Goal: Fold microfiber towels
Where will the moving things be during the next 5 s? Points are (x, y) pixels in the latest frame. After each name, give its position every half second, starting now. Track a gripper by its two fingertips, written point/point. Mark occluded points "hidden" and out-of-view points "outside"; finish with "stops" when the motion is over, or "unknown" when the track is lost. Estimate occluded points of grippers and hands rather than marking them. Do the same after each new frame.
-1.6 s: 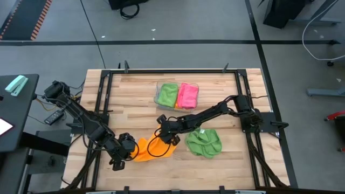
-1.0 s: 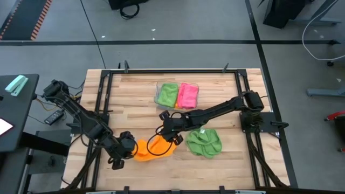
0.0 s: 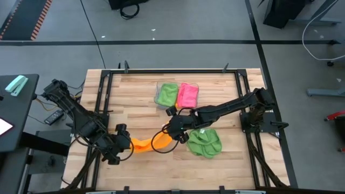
orange microfiber towel: (152, 143) (153, 139) (153, 135) (155, 137) (157, 140) (157, 140) (157, 140) (157, 140) (157, 140) (157, 140) (153, 143)
robot's left gripper: (130, 148)/(130, 148) (130, 131)/(130, 131) (132, 134)/(132, 135) (138, 150)/(138, 151) (135, 161)/(133, 167) (127, 155)/(124, 162) (127, 152)/(124, 159) (133, 146)/(128, 152) (135, 144)/(131, 148) (138, 144)/(135, 148) (134, 151)/(134, 151)
robot's right gripper: (167, 126)/(167, 126) (169, 114)/(169, 114) (170, 120)/(170, 120) (181, 141)/(179, 139) (184, 146)/(181, 139) (171, 143)/(169, 135) (170, 139)/(169, 131) stops

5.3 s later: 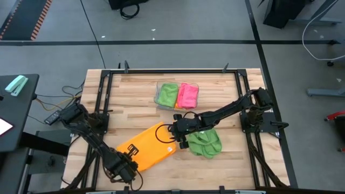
robot's left gripper: (127, 160)/(127, 160) (125, 174)/(124, 174) (134, 163)/(134, 163) (142, 155)/(141, 155) (146, 151)/(146, 151) (150, 152)/(149, 153) (152, 149)/(148, 153) (142, 158)/(138, 165) (140, 160)/(135, 167) (141, 158)/(138, 163) (139, 163)/(139, 163)

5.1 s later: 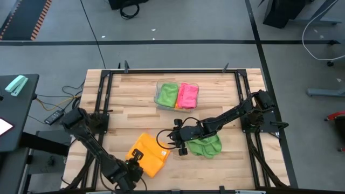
orange microfiber towel: (148, 155) (150, 163) (151, 162) (152, 161) (153, 160) (154, 160) (153, 159) stops
robot's left gripper: (139, 164)/(139, 164) (140, 170)/(140, 171) (149, 161)/(148, 161) (154, 152)/(154, 153) (156, 149)/(155, 153) (156, 155)/(151, 164) (155, 162)/(151, 170) (153, 160)/(149, 168) (150, 160)/(146, 169) (151, 158)/(148, 165) (150, 159)/(150, 160)
robot's right gripper: (168, 143)/(167, 136) (168, 143)/(167, 136) (168, 145)/(167, 138) (169, 146)/(168, 139) (169, 146)/(168, 139) (169, 144)/(168, 137) (169, 150)/(168, 143) (165, 165)/(163, 158) (165, 163)/(164, 156) (164, 166)/(162, 159) (162, 168)/(160, 160)

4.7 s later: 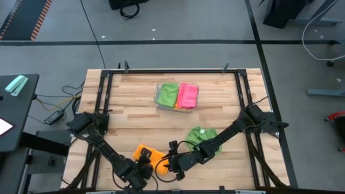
orange microfiber towel: (151, 160) (153, 155) (154, 153) (154, 158) (153, 158) (153, 159) (152, 159) (153, 159) (153, 156) (169, 157) (169, 157)
robot's left gripper: (151, 159)/(149, 163) (151, 158)/(151, 159) (154, 156)/(153, 158) (151, 161)/(150, 165) (154, 159)/(152, 168) (156, 160)/(154, 167) (147, 158)/(145, 162) (146, 156)/(145, 159) (144, 157)/(143, 160) (153, 159)/(153, 161) (170, 155)/(170, 158)
robot's right gripper: (163, 165)/(162, 158) (162, 168)/(161, 161) (165, 169)/(163, 159) (167, 171)/(165, 160) (170, 170)/(167, 159) (173, 167)/(169, 159) (169, 170)/(163, 163) (168, 166)/(163, 161) (168, 163)/(167, 162) (182, 165)/(182, 165) (182, 165)/(181, 165)

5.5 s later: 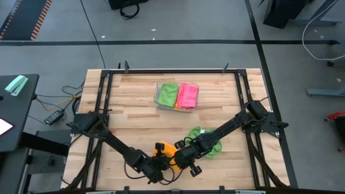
orange microfiber towel: (169, 156) (169, 156) (165, 155) (164, 154) (164, 154) (164, 153) (163, 152) (163, 151) stops
robot's left gripper: (171, 158)/(170, 160) (165, 151)/(165, 152) (165, 151)/(165, 152) (164, 152)/(164, 152) (164, 153)/(164, 154) (155, 157)/(155, 158) (154, 159)/(154, 159) (150, 148)/(150, 149) (158, 144)/(158, 144) (155, 144)/(155, 144) (153, 150)/(153, 151)
robot's right gripper: (182, 164)/(181, 164) (181, 166)/(181, 166) (174, 164)/(174, 163) (167, 161)/(166, 160) (168, 159)/(165, 155) (167, 159)/(164, 154) (163, 153)/(160, 147) (162, 154)/(159, 147) (160, 152)/(157, 145) (162, 147)/(160, 141) (161, 143)/(159, 137)

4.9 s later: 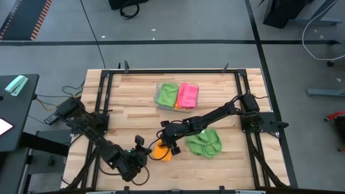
orange microfiber towel: (162, 150) (164, 145) (166, 142) stops
robot's left gripper: (152, 149)/(152, 150) (158, 145)/(158, 146) (163, 139)/(163, 139) (164, 138)/(164, 139) (164, 138)/(164, 139) (164, 138)/(164, 140) (164, 137)/(164, 140) (164, 136)/(164, 143) (161, 141)/(161, 149) (159, 143)/(159, 149) (161, 147)/(160, 153)
robot's right gripper: (161, 145)/(159, 139) (163, 139)/(161, 133) (164, 136)/(163, 130) (166, 142)/(164, 136) (166, 144)/(165, 134) (170, 141)/(169, 132) (170, 143)/(169, 134) (164, 147)/(163, 137) (167, 143)/(166, 134) (167, 143)/(167, 133) (169, 138)/(170, 129)

